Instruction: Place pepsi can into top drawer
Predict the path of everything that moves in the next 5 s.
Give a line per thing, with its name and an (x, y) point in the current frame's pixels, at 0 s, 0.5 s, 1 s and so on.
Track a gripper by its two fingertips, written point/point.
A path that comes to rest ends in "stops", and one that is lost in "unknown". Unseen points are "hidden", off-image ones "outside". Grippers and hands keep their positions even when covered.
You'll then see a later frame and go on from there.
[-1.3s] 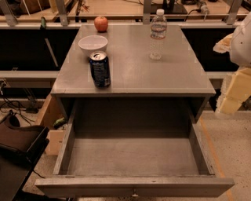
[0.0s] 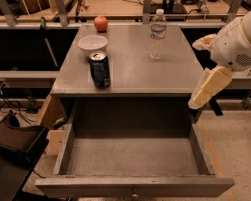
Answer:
blue pepsi can: (100, 69) (100, 69) (100, 69) (100, 69) (100, 69) (100, 69) (100, 69) (100, 69) (99, 70) (97, 70) (95, 70)
robot gripper: (194, 46)/(191, 105) (174, 46)/(168, 98) (158, 47)/(149, 94) (155, 48)/(145, 93) (144, 48)/(134, 90) (128, 47)/(119, 86) (112, 47)/(104, 82) (103, 52)/(95, 75) (98, 55)/(91, 71) (97, 55)/(90, 71) (94, 54)/(86, 71)

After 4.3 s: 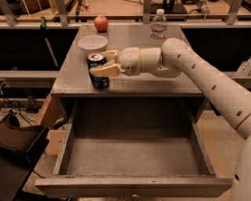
blue pepsi can: (98, 70) (96, 70) (106, 83) (122, 102) (128, 114) (129, 122) (130, 131) (114, 144) (103, 150) (97, 153) (96, 153)
robot gripper: (98, 55)/(91, 71) (95, 54)/(87, 71) (103, 66)/(98, 85) (116, 84)/(116, 106) (121, 96)/(122, 119) (122, 105)/(123, 128) (124, 114)/(124, 136) (110, 128)/(109, 149) (99, 134)/(98, 155) (93, 137)/(91, 158) (93, 137)/(91, 158)

